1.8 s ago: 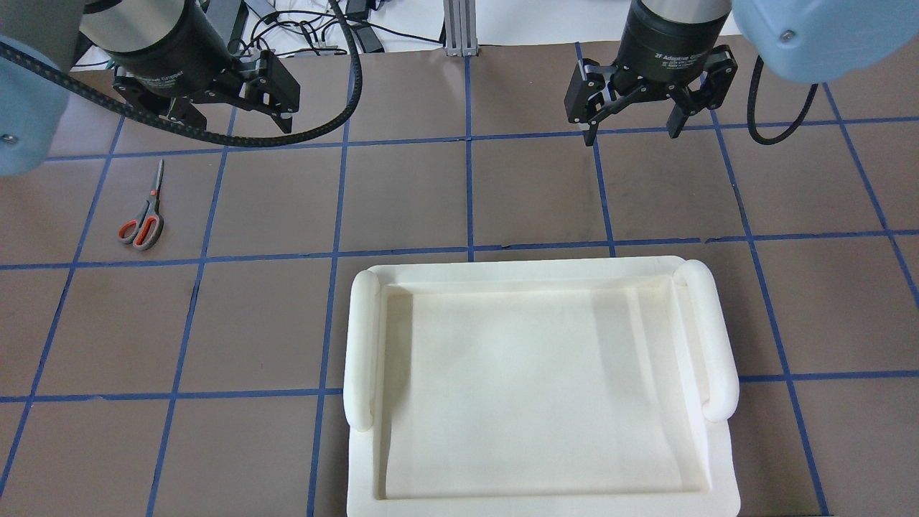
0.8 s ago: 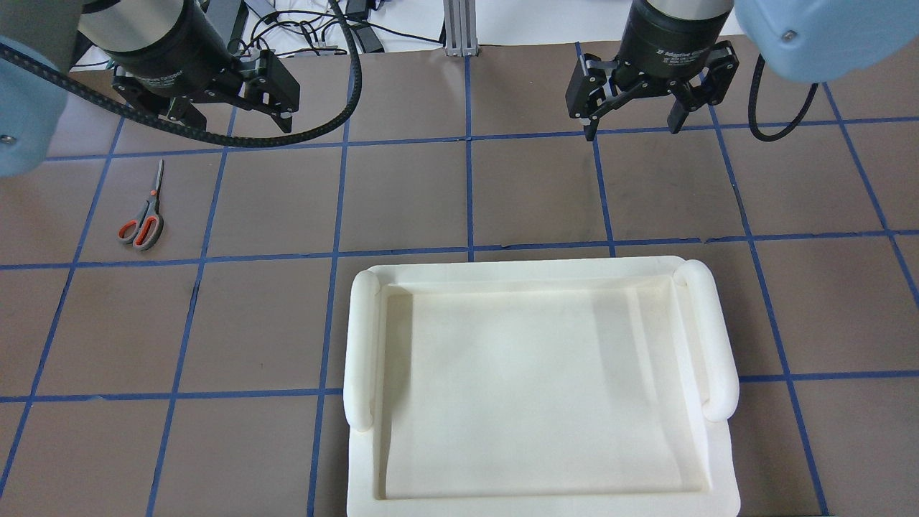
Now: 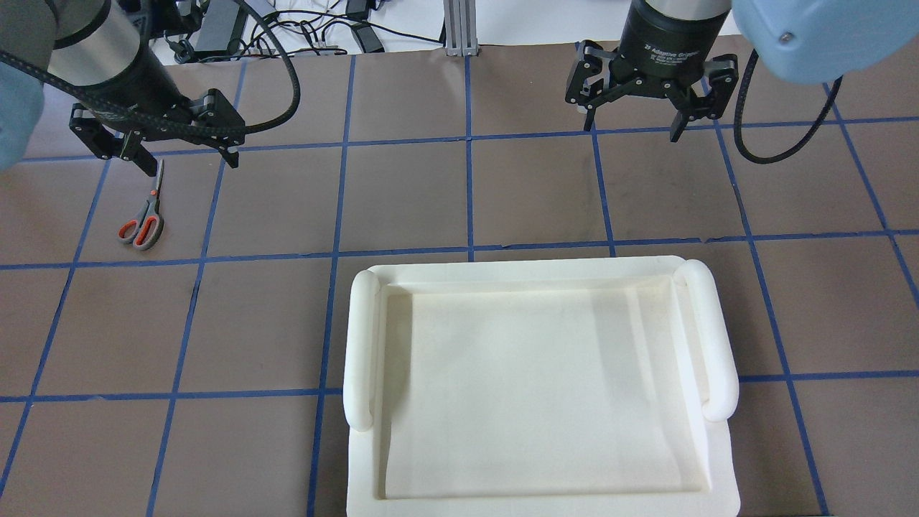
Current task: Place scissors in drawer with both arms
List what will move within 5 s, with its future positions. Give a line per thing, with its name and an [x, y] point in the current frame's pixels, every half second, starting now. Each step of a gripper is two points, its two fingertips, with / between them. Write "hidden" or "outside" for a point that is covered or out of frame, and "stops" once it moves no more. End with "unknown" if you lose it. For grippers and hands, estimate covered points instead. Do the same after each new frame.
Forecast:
robot's left gripper: [160, 170]/[235, 162] [161, 195]/[222, 188] [157, 202]/[209, 200] [136, 201]/[183, 204] [125, 197]/[169, 202] [128, 200]/[170, 203] [133, 204]/[169, 206] [135, 205]/[167, 206] [137, 206]/[167, 208] stops
robot's right gripper: [592, 125]/[670, 134] [565, 133]/[638, 157] [514, 164]/[570, 201] [489, 191]/[526, 233] [483, 211]/[510, 253] [480, 225]/[503, 266] [486, 238]/[507, 278] [488, 245]/[509, 285] [491, 254]/[512, 292] stops

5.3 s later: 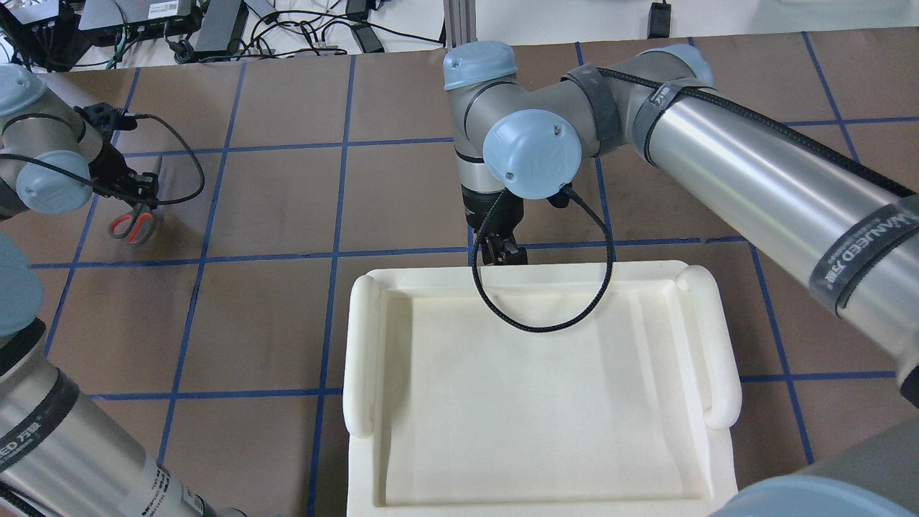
scissors with orange and grey handles: [139, 208] [137, 190] [137, 175] [153, 169] [196, 181] [227, 200] [244, 205] stops
wooden drawer with white handle: hidden hidden hidden [512, 334] [511, 321] [509, 307] [508, 292] [508, 287] [509, 277] [507, 269] [512, 261]
robot's left gripper: [139, 204]/[155, 204] [135, 186]/[152, 187] [139, 167]/[157, 168] [154, 161]/[175, 161] [193, 177]/[216, 177] [227, 190]/[251, 191] [248, 194]/[270, 201] [245, 190]/[269, 192] stops
robot's right gripper: [493, 263]/[514, 300] [493, 258]/[514, 295] [492, 236]/[516, 273] [495, 224]/[521, 261] [490, 214]/[519, 249] [486, 204]/[515, 239] [486, 187]/[515, 222] [486, 182]/[515, 216] [487, 174]/[516, 208] [485, 165]/[514, 199] [490, 161]/[521, 194]

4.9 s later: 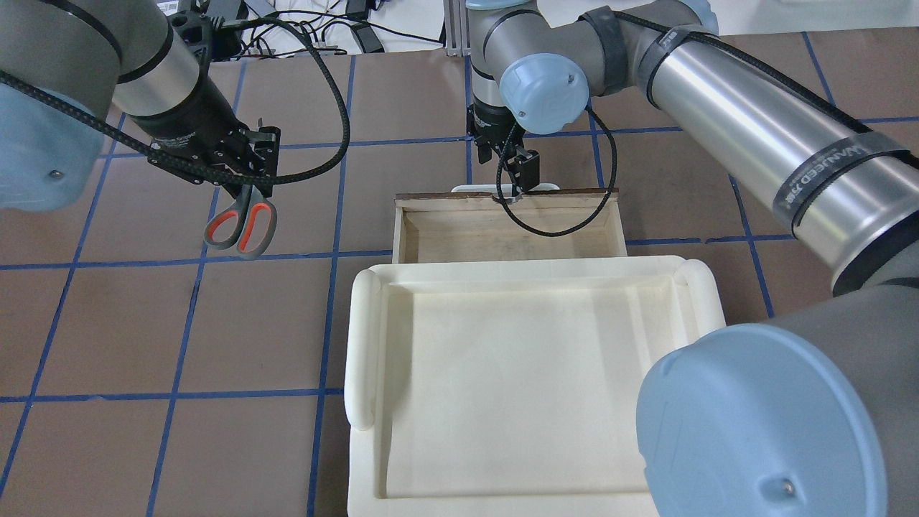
scissors with orange and grey handles: [247, 200] [247, 200] [248, 200] [266, 208] [285, 217] [319, 221] [364, 207] [420, 210] [472, 226] [489, 237] [505, 248]
robot's left gripper: [244, 193]/[269, 191] [244, 193]/[269, 191] [244, 194]/[269, 191] [247, 195]/[272, 193] [285, 204]/[305, 213] [329, 214]/[334, 235] [371, 198]/[369, 220] [432, 203]/[432, 223] [482, 223]/[482, 242] [501, 229]/[501, 248] [515, 241]/[515, 260]
robot's right gripper: [488, 161]/[518, 195] [493, 156]/[524, 189] [492, 151]/[523, 185] [498, 125]/[538, 160] [530, 96]/[591, 118] [550, 100]/[622, 101] [582, 88]/[655, 81] [594, 91]/[668, 83] [601, 113]/[675, 105] [607, 126]/[681, 119] [608, 126]/[683, 119]

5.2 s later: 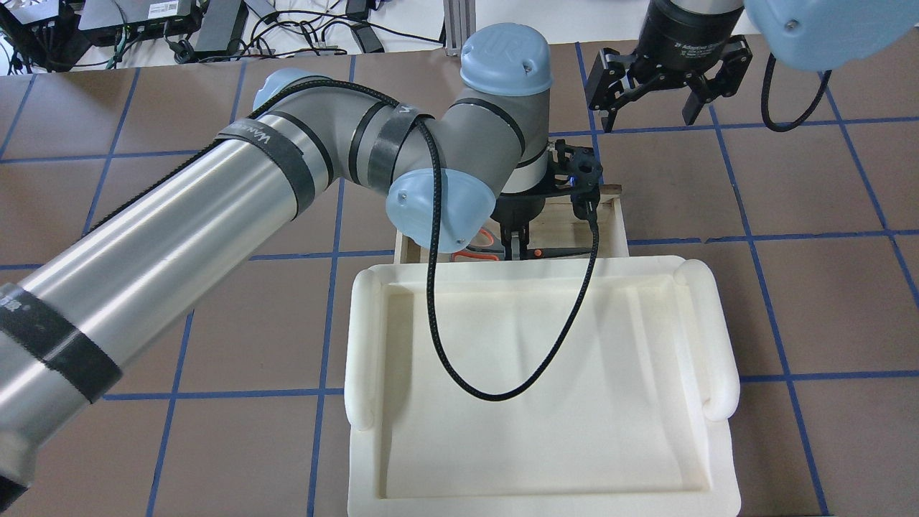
robot's left gripper: [516, 246]/[517, 265] [516, 253]/[517, 272] [514, 237]/[518, 284] [514, 227]/[519, 279] [491, 181]/[497, 234] [410, 120]/[428, 174] [273, 89]/[325, 135] [195, 105]/[274, 109] [186, 132]/[268, 116] [179, 158]/[263, 140] [178, 168]/[263, 152]

